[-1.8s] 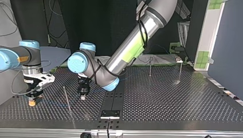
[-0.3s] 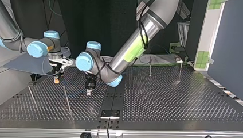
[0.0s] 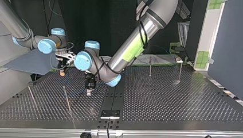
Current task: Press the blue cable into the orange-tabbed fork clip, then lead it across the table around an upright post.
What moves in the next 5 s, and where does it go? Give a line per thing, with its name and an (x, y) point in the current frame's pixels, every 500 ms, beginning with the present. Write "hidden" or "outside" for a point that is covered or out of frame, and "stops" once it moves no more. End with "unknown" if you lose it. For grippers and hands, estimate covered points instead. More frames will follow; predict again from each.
blue cable: (104, 81) (103, 81) (103, 80) (102, 79) (101, 78) (101, 77) (101, 77) (101, 76) (100, 75) (99, 72) (99, 72)
robot's left gripper: (90, 92) (91, 93) (91, 92) (91, 91) (90, 89) (91, 88) (92, 85) (91, 87) (91, 88) (84, 84) (84, 85)
robot's right gripper: (64, 72) (64, 66) (60, 61) (57, 58) (58, 57) (58, 58) (59, 59) (59, 59) stops

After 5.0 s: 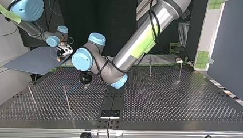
blue cable: (99, 72) (99, 71) (99, 69) (99, 68) stops
robot's left gripper: (84, 85) (79, 83) (75, 82) (70, 76) (66, 80) (65, 79) (77, 78) (83, 79) (84, 80) (82, 81) (82, 81)

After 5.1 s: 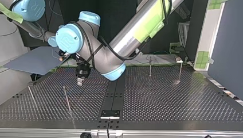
robot's left gripper: (82, 81) (82, 81) (82, 80) (86, 83) (92, 84) (94, 78) (98, 73) (103, 67) (107, 61) (112, 55) (118, 46)

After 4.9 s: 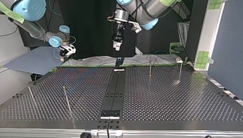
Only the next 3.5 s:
robot's left gripper: (116, 48) (123, 40) (127, 33) (128, 28) (126, 28) stops

